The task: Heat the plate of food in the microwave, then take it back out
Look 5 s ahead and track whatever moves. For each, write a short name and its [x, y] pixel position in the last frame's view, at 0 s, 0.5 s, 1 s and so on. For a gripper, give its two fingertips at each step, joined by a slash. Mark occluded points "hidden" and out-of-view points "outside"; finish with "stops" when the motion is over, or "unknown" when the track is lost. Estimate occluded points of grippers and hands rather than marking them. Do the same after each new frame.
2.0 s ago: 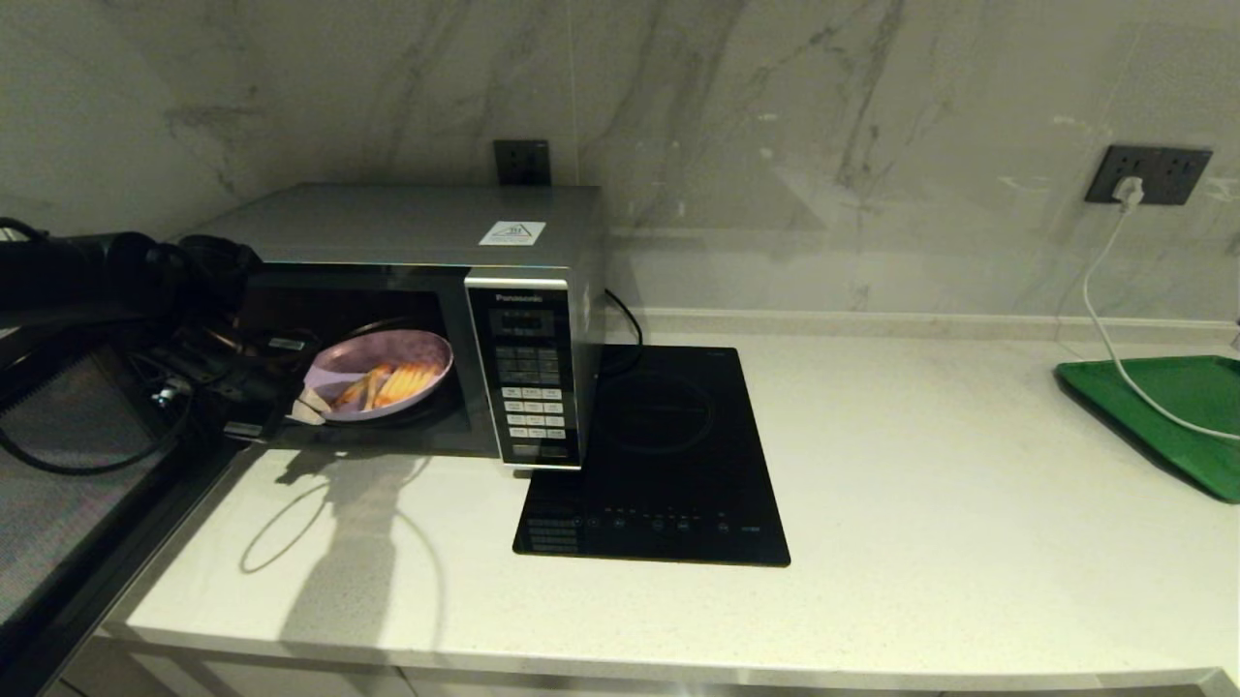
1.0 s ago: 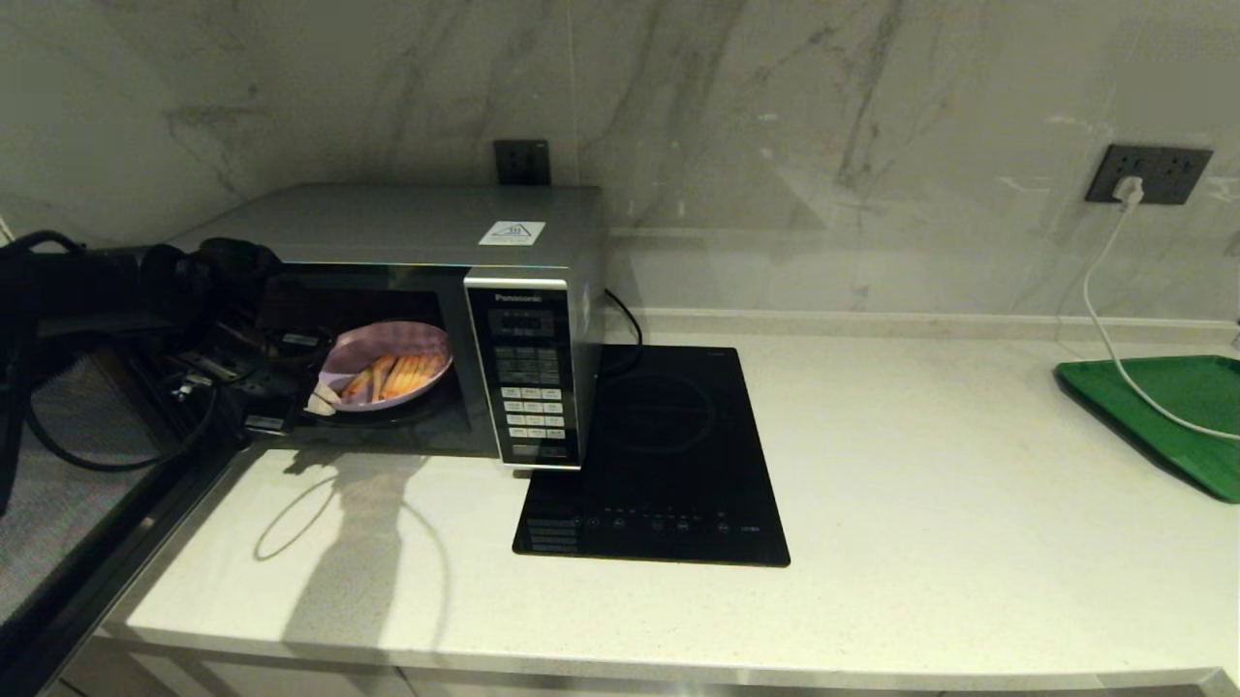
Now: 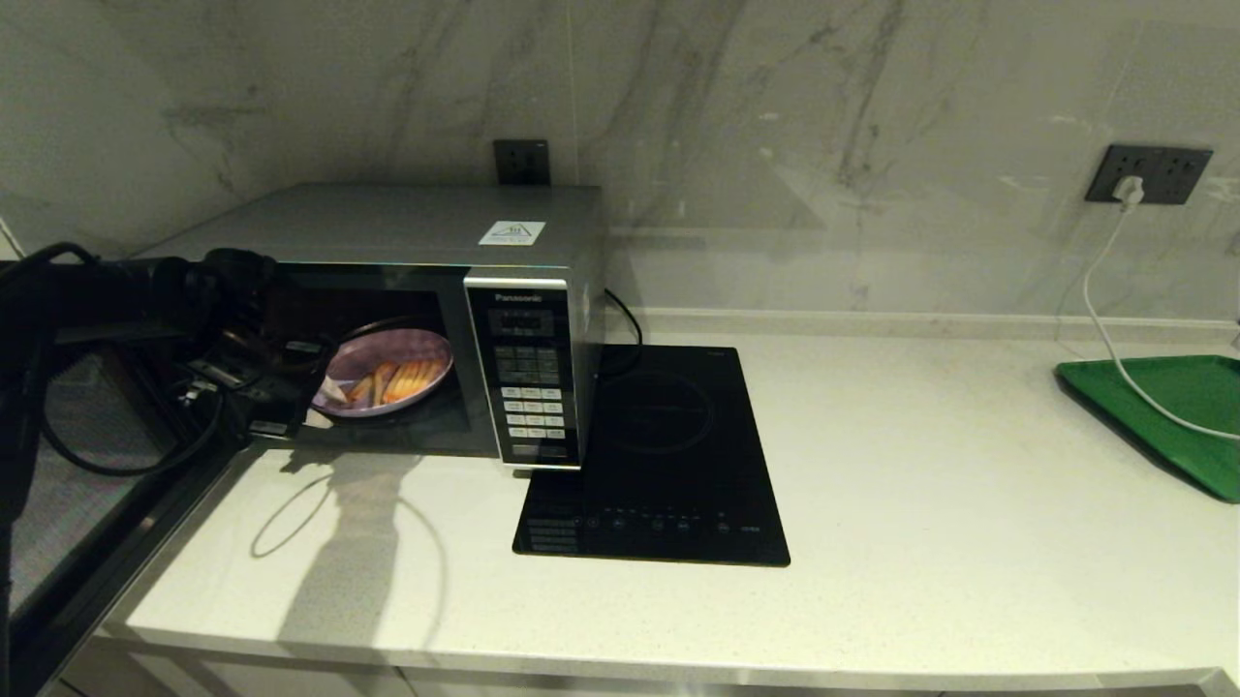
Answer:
dark glass microwave door: [87, 474] [87, 474] [87, 474] [87, 474] [87, 474] [87, 474] [87, 474] [116, 487] [183, 466] [290, 387] [312, 372]
robot's left gripper: [338, 412]/[347, 392] [323, 410]/[349, 354] [292, 458]/[313, 428] [224, 446]/[227, 444] outside outside outside outside [166, 390]/[169, 388] [191, 381]/[194, 380] [219, 391]/[222, 389]

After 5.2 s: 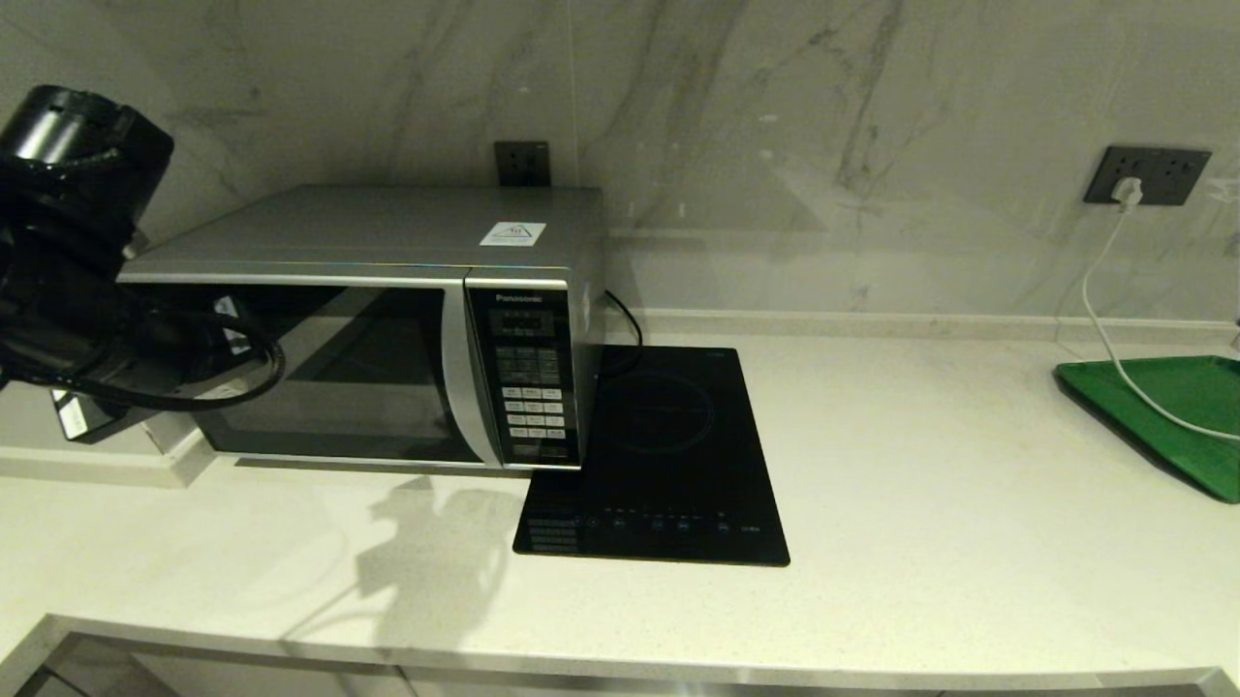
robot's left gripper: [240, 384]/[244, 382] [368, 436]/[371, 436] [483, 475]/[485, 476] [525, 496]/[527, 497] [564, 486]/[566, 487] [568, 476]/[570, 477] [556, 476]/[558, 476] [545, 469]/[547, 469] [542, 469]/[544, 469] stops

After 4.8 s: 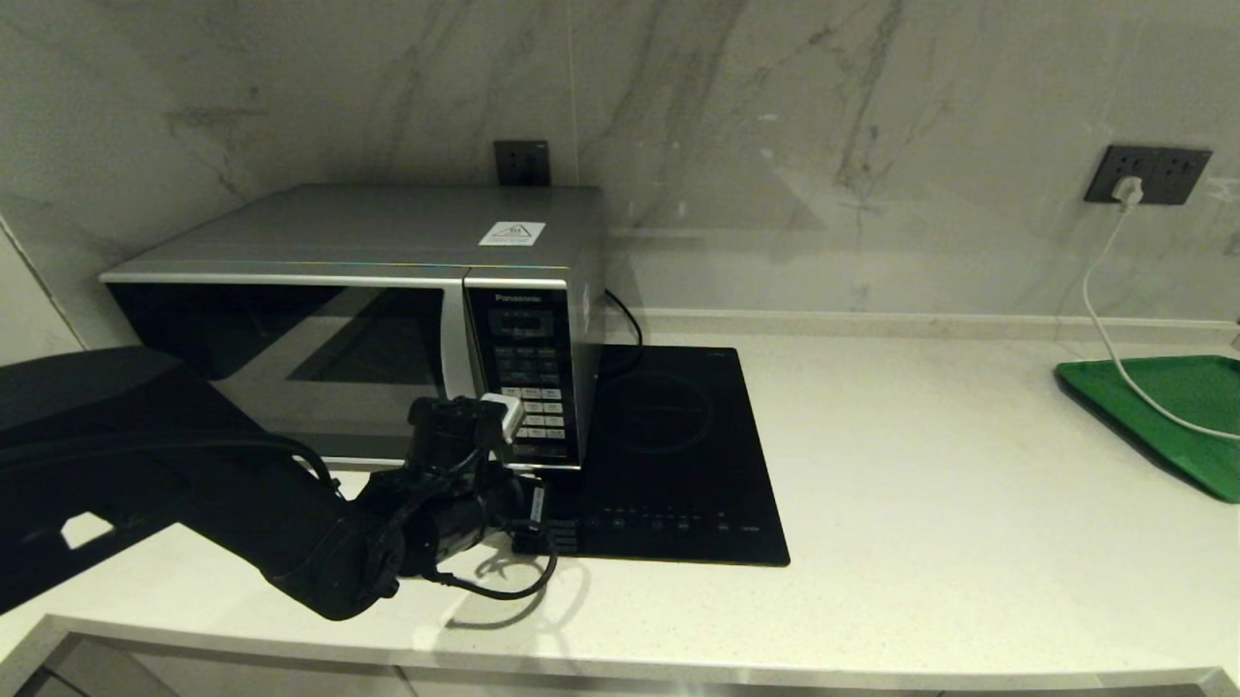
robot's left gripper: [538, 477]/[540, 477] [537, 475]/[539, 476] [527, 476]/[529, 476] [524, 478]/[526, 479] [532, 465]/[534, 465] [537, 454]/[538, 455] [542, 447]/[544, 447] [543, 446]/[545, 446] [542, 445]/[544, 445] [543, 495]/[546, 496] [495, 494]/[498, 495]

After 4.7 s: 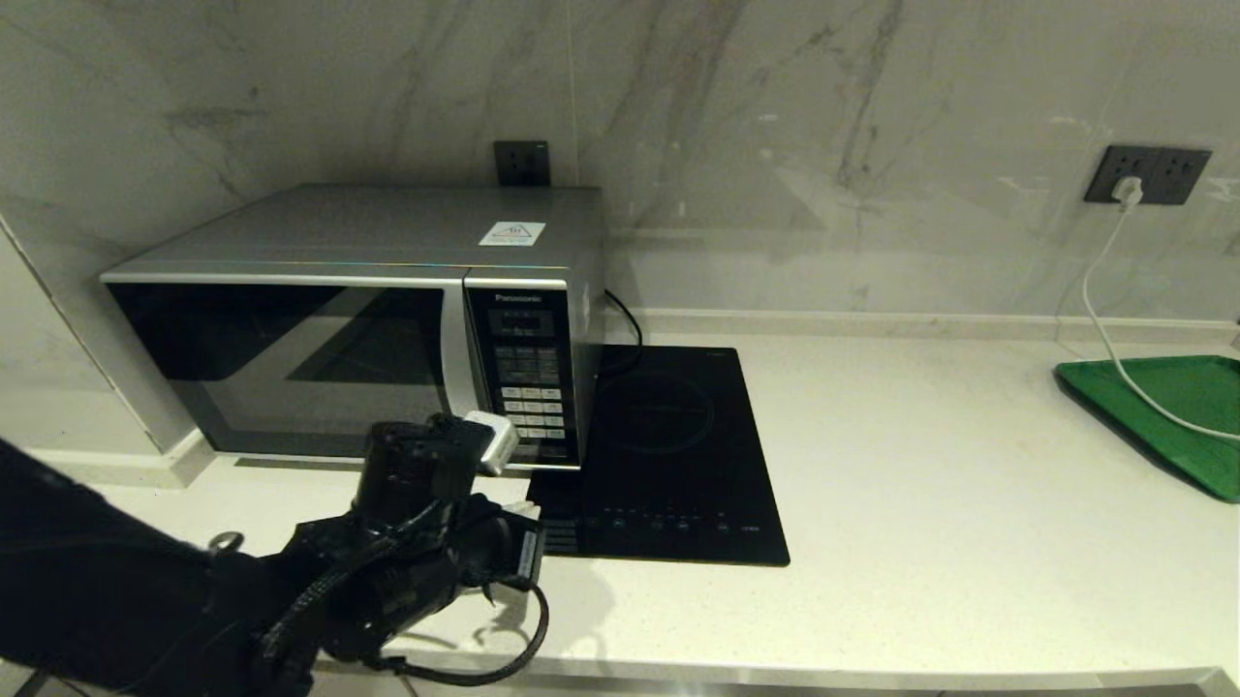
robot's left gripper: [536, 504]/[538, 505] [417, 482]/[420, 483] [126, 501]/[130, 503] outside outside outside outside outside outside outside outside

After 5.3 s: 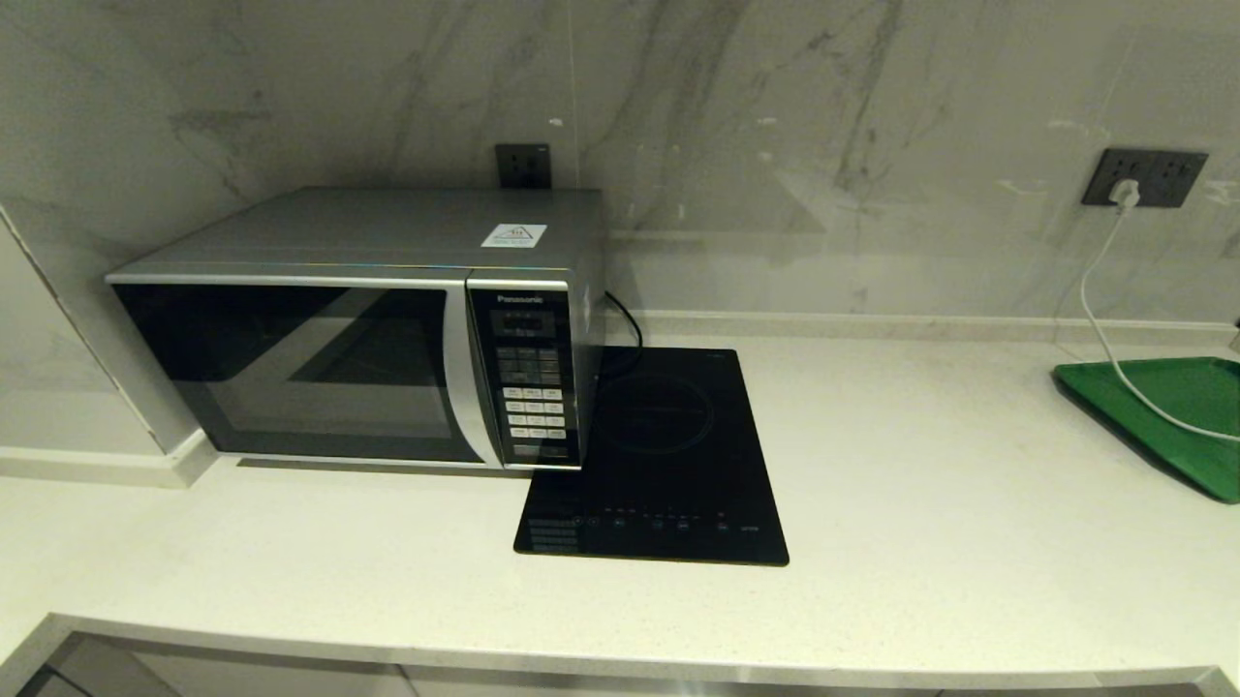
robot's left gripper: outside outside outside outside [178, 412]/[191, 411] [309, 402]/[326, 380] [354, 430]/[367, 421] [392, 440]/[405, 443] [429, 418]/[444, 433] [439, 406]/[454, 424] [446, 398]/[457, 424]

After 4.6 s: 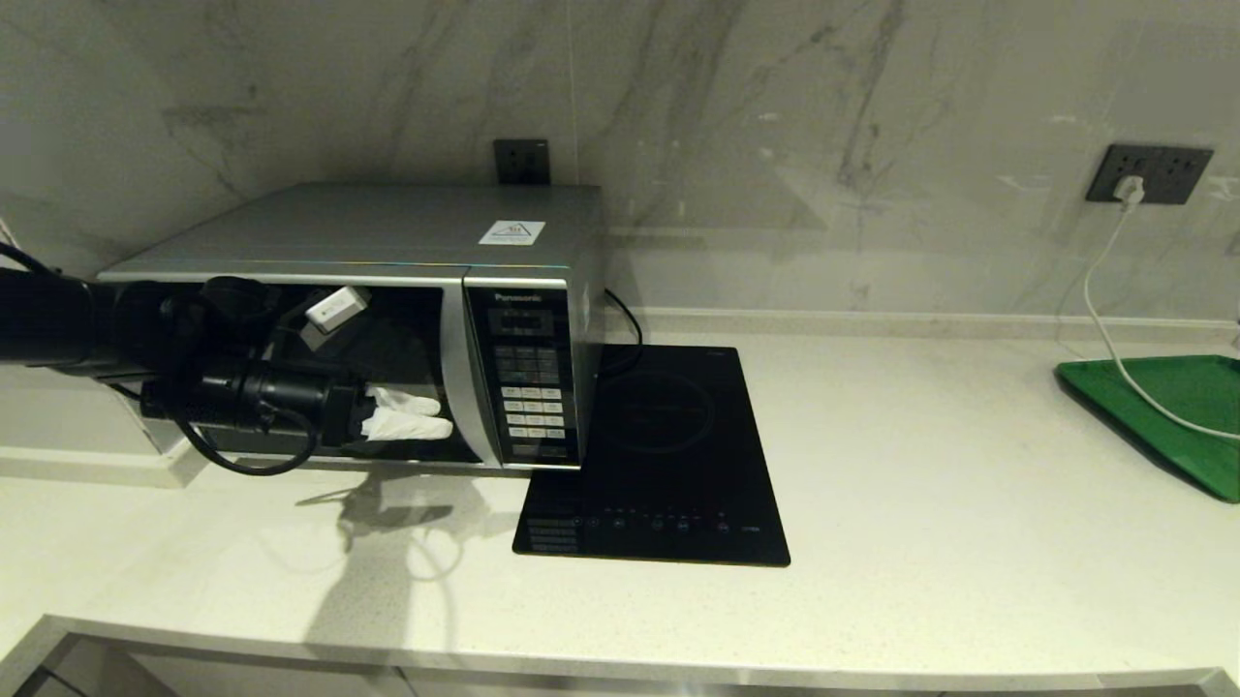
robot's left gripper: [440, 404]/[454, 423] [447, 399]/[458, 424] [457, 395]/[464, 424] [467, 393]/[468, 426] [474, 399]/[469, 436] [455, 421]/[448, 447] [419, 439]/[415, 454] [438, 411]/[438, 442] [456, 414]/[455, 445] [468, 413]/[464, 445] [470, 420]/[461, 447]

